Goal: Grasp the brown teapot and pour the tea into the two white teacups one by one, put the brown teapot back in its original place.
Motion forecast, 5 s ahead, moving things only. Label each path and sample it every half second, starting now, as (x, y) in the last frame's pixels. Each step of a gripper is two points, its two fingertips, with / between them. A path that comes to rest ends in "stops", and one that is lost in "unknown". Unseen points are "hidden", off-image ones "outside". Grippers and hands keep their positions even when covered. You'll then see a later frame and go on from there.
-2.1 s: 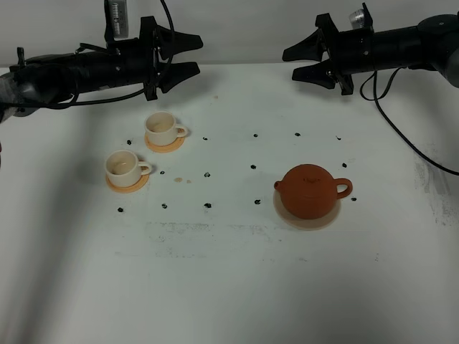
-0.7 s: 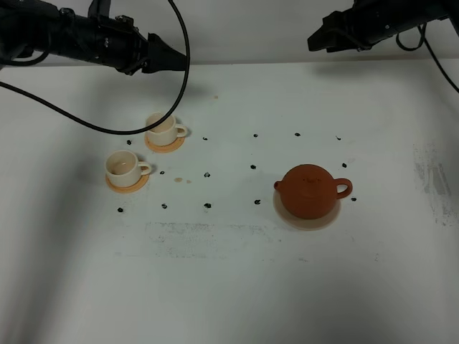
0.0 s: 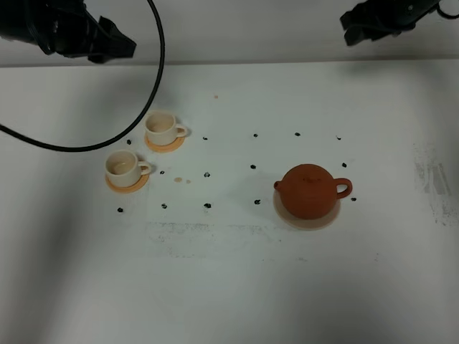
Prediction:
left gripper: (136, 46)/(129, 55) (75, 40)/(66, 58) (24, 75)/(13, 99) outside outside outside outside outside outside outside outside
right gripper: (346, 39)/(343, 21) (365, 9)/(387, 10) (387, 41)/(415, 50) (383, 79)/(411, 96) (361, 87)/(392, 106) (354, 126)/(385, 142) (356, 137)/(388, 152) (359, 149)/(392, 162) (351, 156)/(384, 165) (335, 160)/(368, 165) (333, 158)/(364, 164)

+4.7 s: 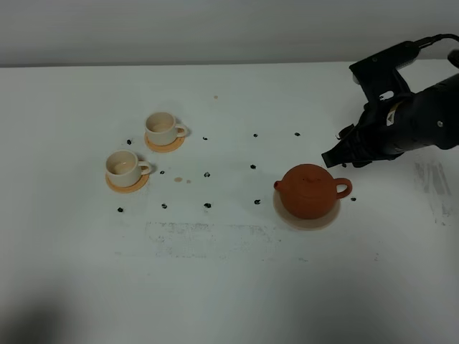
right gripper: (325, 161)/(357, 165) (338, 157)/(369, 163) (337, 164)/(367, 171) (335, 171)/(366, 178) (334, 183)/(364, 185) (337, 199)/(366, 197) (336, 211)/(365, 209) (330, 203)/(361, 204) (322, 185)/(357, 191) (308, 200)/(344, 205) (304, 208)/(339, 213)

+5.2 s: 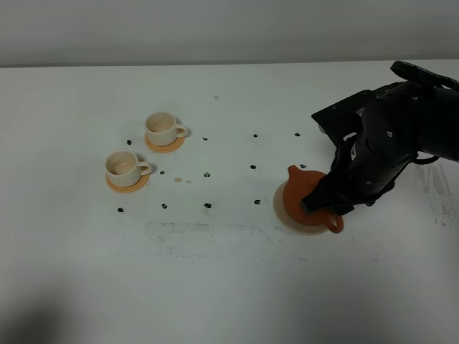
brown teapot: (312, 198) (312, 198) (312, 198) (312, 198) (310, 193) (302, 181) (294, 170) (269, 132) (226, 113) (208, 109) (204, 110)
right gripper: (305, 207)/(341, 212) (305, 212)/(339, 217) (305, 216)/(339, 220) (313, 220)/(337, 223) (321, 217)/(334, 217) (316, 204)/(327, 205) (311, 192)/(320, 192) (287, 151)/(295, 151) (245, 128)/(254, 127) (229, 121)/(237, 119) (227, 120)/(235, 117)

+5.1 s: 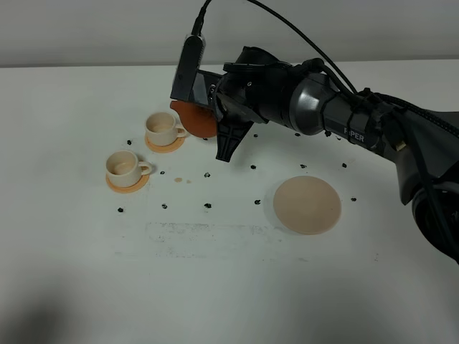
brown teapot: (203, 111) (196, 104) (193, 99) (195, 98) (198, 100) (196, 99) (194, 96) (193, 98) (193, 99) (192, 97) (191, 96)
right gripper: (227, 120)/(235, 117) (222, 110)/(228, 106) (220, 103)/(226, 98) (222, 99)/(228, 94) (225, 100)/(230, 94) (223, 97)/(228, 91) (220, 93)/(224, 87) (218, 93)/(222, 87) (217, 93)/(222, 87) (216, 90)/(221, 84) (215, 87)/(219, 82)

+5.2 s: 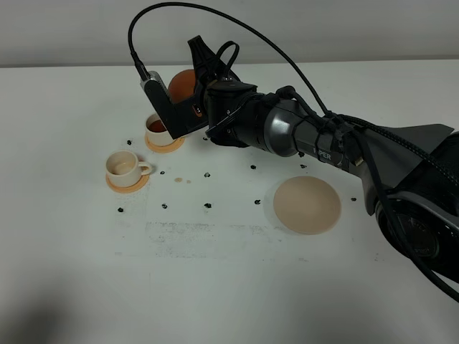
brown teapot: (191, 95) (190, 95) (190, 92) (197, 78) (203, 113) (208, 133) (192, 134) (162, 146) (157, 140) (155, 133) (151, 130)
right gripper: (214, 87)/(219, 81) (214, 86)/(218, 81) (215, 86)/(219, 80) (225, 80)/(231, 74) (225, 125)/(233, 123) (230, 145)/(239, 145) (215, 145)/(224, 144) (189, 154)/(197, 151) (186, 144)/(192, 139) (184, 131)/(189, 125) (179, 124)/(184, 118)

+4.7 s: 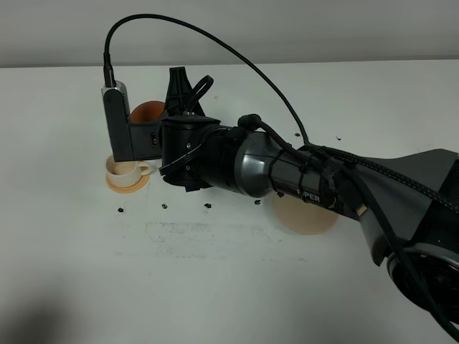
right gripper: (181, 127)/(186, 120) (178, 122)/(183, 116) (177, 120)/(181, 114) (175, 118)/(179, 112) (175, 117)/(179, 110) (175, 115)/(178, 108) (175, 115)/(179, 109) (173, 115)/(175, 108) stops

